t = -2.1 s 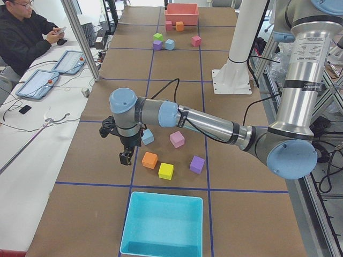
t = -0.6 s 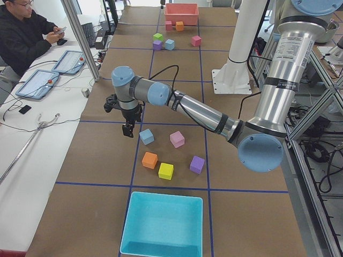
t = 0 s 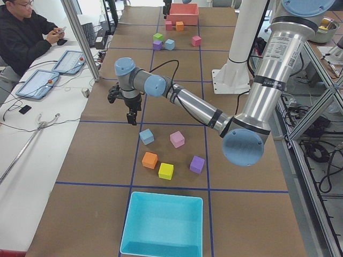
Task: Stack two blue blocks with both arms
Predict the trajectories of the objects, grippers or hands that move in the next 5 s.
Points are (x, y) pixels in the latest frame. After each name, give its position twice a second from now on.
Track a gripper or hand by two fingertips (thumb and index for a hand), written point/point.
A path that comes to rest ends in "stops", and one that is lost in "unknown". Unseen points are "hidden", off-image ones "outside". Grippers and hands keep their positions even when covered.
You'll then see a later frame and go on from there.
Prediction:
robot's left gripper: (135, 125)/(139, 111) (136, 126)/(140, 113) (133, 131)/(137, 118) stops
robot's right gripper: (166, 19)/(169, 15) (168, 31)/(172, 27) (170, 39)/(175, 34) (172, 41)/(175, 36) (169, 40)/(172, 35) (167, 41)/(170, 35) (167, 42)/(170, 36) (166, 43)/(169, 37) stops

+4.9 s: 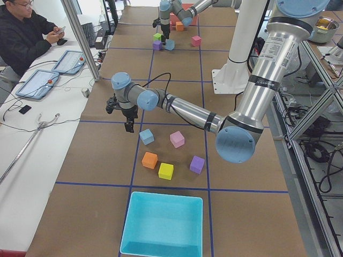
light blue block: (169, 44) (169, 44) (169, 44) (169, 44) (169, 44) (168, 45) (167, 45) (170, 51) (173, 57) (177, 64) (177, 64)
robot's left gripper: (132, 132)/(136, 119) (132, 132)/(136, 119) (132, 133)/(136, 119) (133, 133)/(136, 120) (133, 134)/(137, 121) (131, 141)/(134, 128) (134, 142)/(133, 129) (137, 141)/(133, 129) (144, 142)/(139, 130) (148, 143)/(142, 132) (148, 141)/(142, 130)
robot's right gripper: (165, 45)/(168, 39) (167, 46)/(170, 41) (168, 47)/(171, 42) (168, 48)/(171, 43) (169, 47)/(171, 44) (169, 45)/(170, 42) (167, 48)/(168, 45) (169, 54)/(170, 50) (174, 60)/(174, 56) (177, 67)/(177, 62) (177, 67)/(177, 63)

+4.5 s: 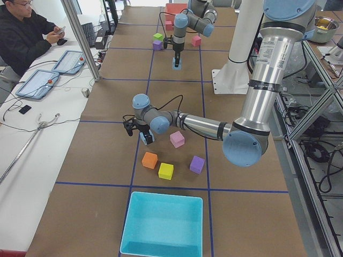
light blue block: (147, 137) (147, 137) (147, 137) (147, 136) (147, 134) (147, 130) (147, 124) (148, 116) (148, 108) (149, 99) (152, 88)
light blue block: (177, 64) (177, 64) (178, 65) (178, 69) (177, 73) (176, 75) (176, 76) stops
hand on the left: (56, 32)/(64, 34) (58, 34)/(65, 36) (61, 36)/(67, 38) (61, 37)/(68, 40) stops
hand on the right: (58, 29)/(62, 30) (58, 29)/(64, 29) (59, 29)/(65, 28) (46, 20)/(47, 18) (33, 12)/(30, 9) stops
robot's left gripper: (148, 143)/(142, 132) (148, 141)/(143, 130) (150, 142)/(144, 131) (149, 141)/(146, 135) (148, 138)/(145, 132) (148, 134)/(145, 127) (149, 130)/(146, 124) (149, 130)/(146, 123) (150, 125)/(147, 118) (150, 101)/(148, 95) (146, 88)/(146, 82)
robot's right gripper: (177, 67)/(177, 62) (177, 67)/(177, 63) (178, 68)/(178, 63) (178, 72)/(178, 68) (177, 76)/(177, 71) (176, 79)/(176, 74) (176, 79)/(176, 75) (175, 79)/(176, 75) (174, 78)/(175, 71) (168, 66)/(169, 60) (159, 52)/(162, 46)

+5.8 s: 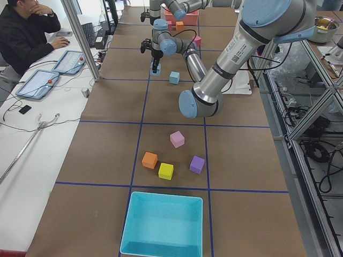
light blue block: (155, 69) (162, 69) (168, 69) (172, 70) stops
robot's left gripper: (154, 73)/(156, 68) (162, 71)/(163, 66) (169, 73)/(170, 69) (172, 74)/(172, 69) (172, 74)/(173, 69) (174, 75)/(174, 69) (174, 75)/(175, 67) (171, 73)/(173, 64) (160, 70)/(162, 61) (139, 84)/(143, 74) (119, 107)/(127, 96)
robot's right gripper: (155, 42)/(157, 36) (156, 41)/(157, 35) (156, 41)/(157, 35) (156, 41)/(158, 35) (156, 42)/(158, 36) (156, 42)/(158, 36) (157, 42)/(158, 36) (157, 43)/(158, 36) (157, 42)/(158, 36) (152, 36)/(153, 30) (149, 24)/(150, 19)

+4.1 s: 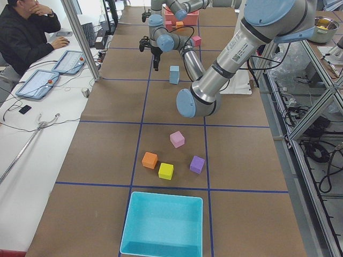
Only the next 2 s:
robot's left gripper: (156, 71)/(159, 62) (135, 88)/(140, 78) (117, 112)/(125, 99) (116, 133)/(124, 118) (115, 164)/(124, 146)
robot's right gripper: (156, 42)/(157, 36) (151, 35)/(152, 29) (149, 22)/(150, 16) (157, 7)/(158, 2) (167, 2)/outside

